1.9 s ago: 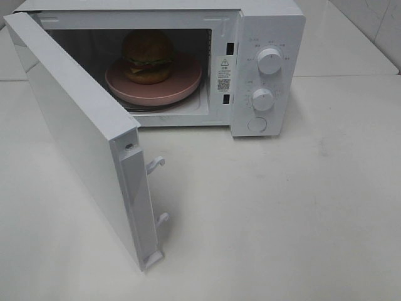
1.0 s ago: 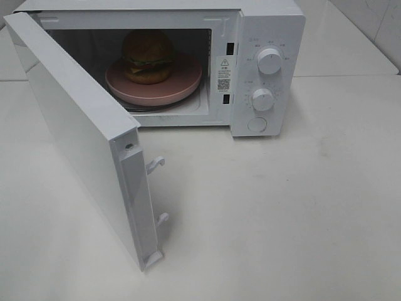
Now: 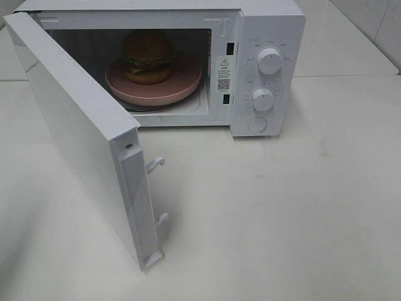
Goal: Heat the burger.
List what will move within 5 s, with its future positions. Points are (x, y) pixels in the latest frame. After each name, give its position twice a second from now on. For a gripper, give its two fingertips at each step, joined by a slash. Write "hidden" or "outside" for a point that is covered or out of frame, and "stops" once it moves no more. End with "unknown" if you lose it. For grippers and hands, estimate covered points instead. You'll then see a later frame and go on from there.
white microwave door: (84, 130) (84, 130) (84, 130) (84, 130) (84, 130) (102, 120) (128, 96) (131, 86) (132, 79) stops
left gripper: outside outside outside outside (3, 93)/(6, 100) (58, 77)/(61, 85) (111, 72)/(115, 80) (161, 54)/(166, 60) (203, 44)/(208, 48) (222, 44)/(227, 49) (214, 46)/(219, 50)

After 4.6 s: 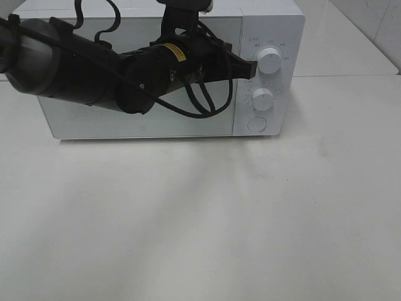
left gripper: (226, 45)/(231, 49) (211, 46)/(216, 51) (183, 84)/(188, 89) (135, 104)/(140, 109) outside outside outside outside outside outside outside

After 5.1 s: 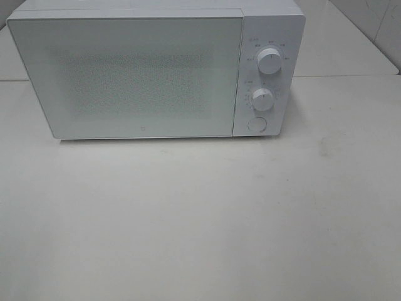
right gripper: outside outside outside outside outside outside outside (370, 75)/(375, 66) (345, 107)/(349, 99) (308, 127)/(313, 121) (280, 134)/(285, 129)

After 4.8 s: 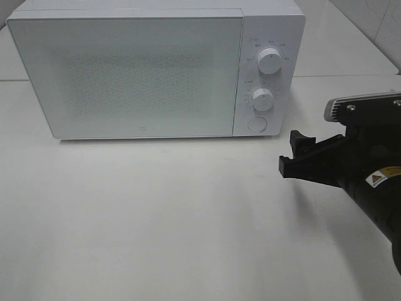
right gripper: (291, 138)/(296, 133) (263, 129)/(268, 124) (248, 119)/(255, 114) (244, 104)/(271, 104) (248, 95)/(278, 95) (242, 95)/(277, 96) (247, 95)/(276, 96) (253, 95)/(273, 97) (253, 94)/(272, 98) (257, 91)/(269, 102) (261, 90)/(263, 107)

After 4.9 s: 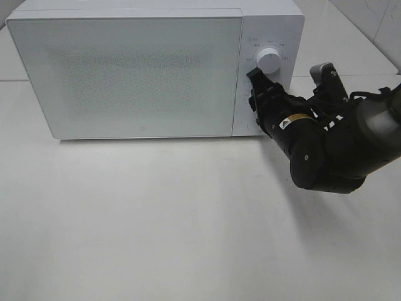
right gripper: (260, 90)/(263, 107) (263, 90)/(261, 110) (265, 90)/(258, 110) (265, 90)/(258, 110) (264, 90)/(258, 111) (260, 83)/(254, 114) (253, 87)/(256, 124) (241, 111)/(254, 136) (238, 142)/(252, 148) (257, 162)/(275, 162) (288, 169)/(313, 167)

